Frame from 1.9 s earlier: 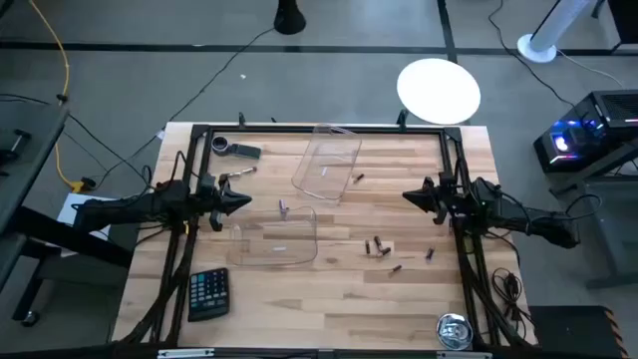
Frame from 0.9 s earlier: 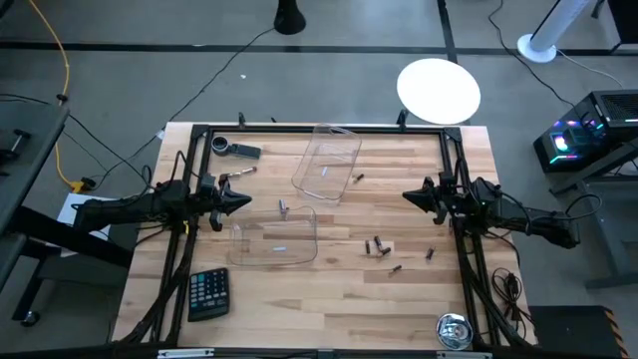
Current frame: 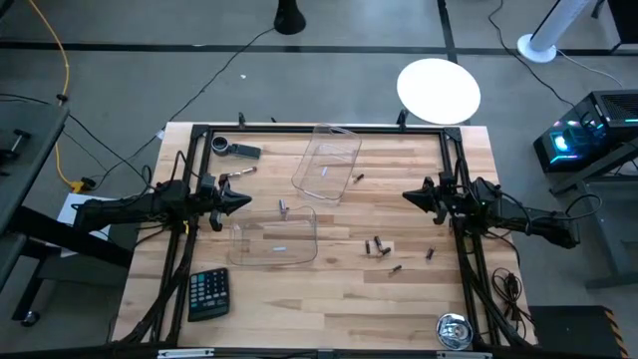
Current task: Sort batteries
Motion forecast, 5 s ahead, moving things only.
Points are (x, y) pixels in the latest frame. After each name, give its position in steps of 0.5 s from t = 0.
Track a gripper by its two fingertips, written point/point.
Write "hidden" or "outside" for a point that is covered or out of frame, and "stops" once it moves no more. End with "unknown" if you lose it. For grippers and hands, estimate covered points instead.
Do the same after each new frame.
robot's left gripper: (251, 199)/(251, 199) (251, 199)/(251, 199) (251, 199)/(251, 199) (251, 199)/(251, 199) (251, 199)/(251, 199) (251, 199)/(251, 199) (230, 165)/(230, 165) (253, 150)/(253, 150) (244, 164)/(244, 164) (241, 199)/(241, 199) (252, 221)/(252, 221)
robot's right gripper: (402, 194)/(402, 194) (402, 194)/(402, 194) (402, 194)/(402, 194) (402, 194)/(402, 194) (402, 194)/(402, 194) (402, 194)/(402, 194) (402, 194)/(402, 194) (408, 173)/(408, 173) (431, 141)/(431, 141) (350, 127)/(350, 127) (320, 149)/(320, 149)

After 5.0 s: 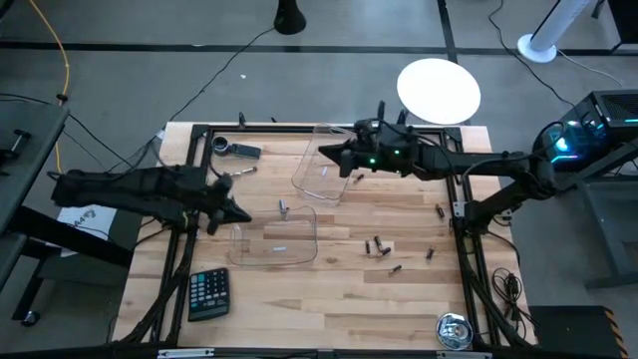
clear plastic container: (273, 237) (273, 237) (273, 237) (301, 231) (311, 229) stops
gray battery: (285, 212) (285, 212) (285, 212) (289, 209) (298, 208) (306, 207) stops
robot's left gripper: (252, 221)/(252, 221) (257, 223)/(257, 223) (250, 204)/(250, 204) (243, 207)/(243, 207) (244, 209)/(244, 209) (227, 193)/(231, 196) (218, 192)/(223, 197) (209, 193)/(216, 199) (204, 204)/(212, 208) (213, 200)/(214, 201) (249, 196)/(249, 196)
robot's right gripper: (320, 149)/(320, 149) (307, 212)/(307, 212) (307, 225)/(307, 225) (341, 215)/(341, 215) (368, 194)/(368, 194) (372, 196)/(372, 196) (361, 203)/(361, 203) (360, 202)/(360, 202) stops

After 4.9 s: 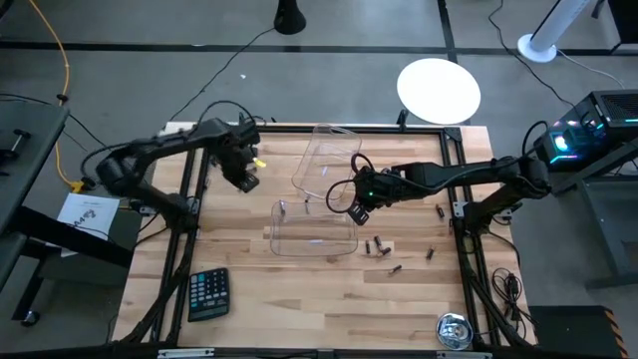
dark battery: (208, 184) hidden hidden (208, 184) (208, 184) (208, 184) (208, 184) (225, 187) hidden hidden hidden
robot's left gripper: (242, 189)/(242, 190) (298, 221)/(298, 222) (269, 196)/(273, 205) (210, 175)/(218, 183) (208, 178)/(217, 184) (208, 183)/(218, 187) (209, 184)/(218, 187) (221, 186)/(222, 186) (248, 174)/(248, 175) (285, 221)/(285, 223) (237, 216)/(246, 223)

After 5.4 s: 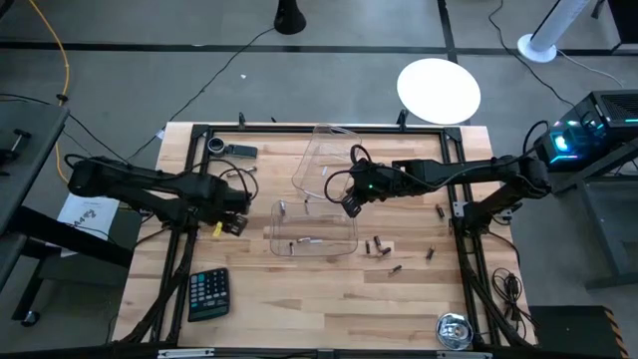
clear plastic container: (314, 228) (314, 228) (316, 228) (316, 228) (316, 228) (327, 232) (334, 234) stops
silver battery: (303, 239) (303, 239) (305, 239) (305, 239) (305, 239) (313, 239) (319, 237) stops
robot's left gripper: (215, 223)/(226, 229) (206, 227)/(208, 233) (205, 229)/(205, 229) (194, 241)/(194, 241) (196, 233)/(196, 233) (229, 209)/(229, 209) (204, 228)/(204, 228) (203, 218)/(203, 218) (210, 191)/(210, 191) (239, 172)/(239, 172) (217, 180)/(219, 181)

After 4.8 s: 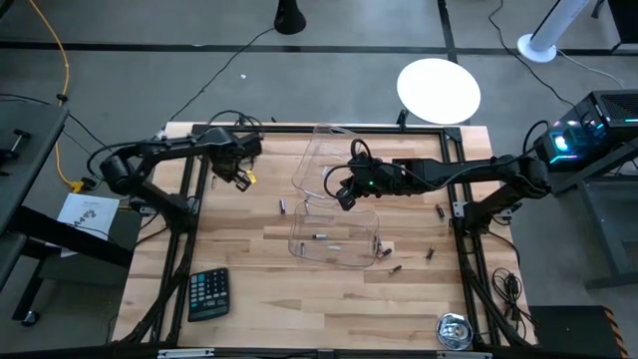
dark battery: (213, 182) (212, 182) (212, 182) (212, 182) hidden hidden (310, 235) (314, 242) stops
robot's left gripper: (225, 176)/(225, 176) (212, 179)/(219, 182) (210, 176)/(220, 177) (215, 184)/(221, 184) (224, 177)/(224, 177) (270, 179)/(270, 179) (313, 228)/(313, 230) (267, 180)/(273, 191) (232, 171)/(239, 180) (234, 178)/(237, 186) (249, 183)/(250, 184)
robot's right gripper: (342, 183)/(342, 183) (342, 183)/(342, 183) (342, 182)/(342, 182) (342, 182)/(342, 182) (344, 178)/(344, 178) (355, 161)/(355, 161) stops

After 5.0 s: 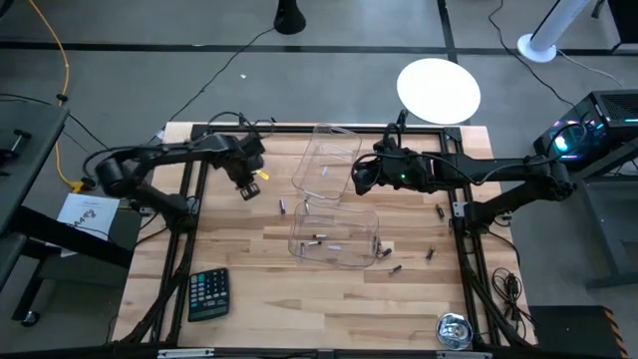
silver battery: (319, 236) (319, 236) (320, 235) (320, 230) (320, 223) stops
robot's left gripper: (249, 183)/(250, 184) (298, 207)/(299, 209) (298, 185)/(301, 197) (245, 154)/(251, 165) (240, 160)/(244, 172) (244, 160)/(247, 171) (254, 175)/(254, 176) (291, 195)/(291, 196) (304, 204)/(305, 218) (272, 195)/(275, 207) (272, 196)/(282, 199)

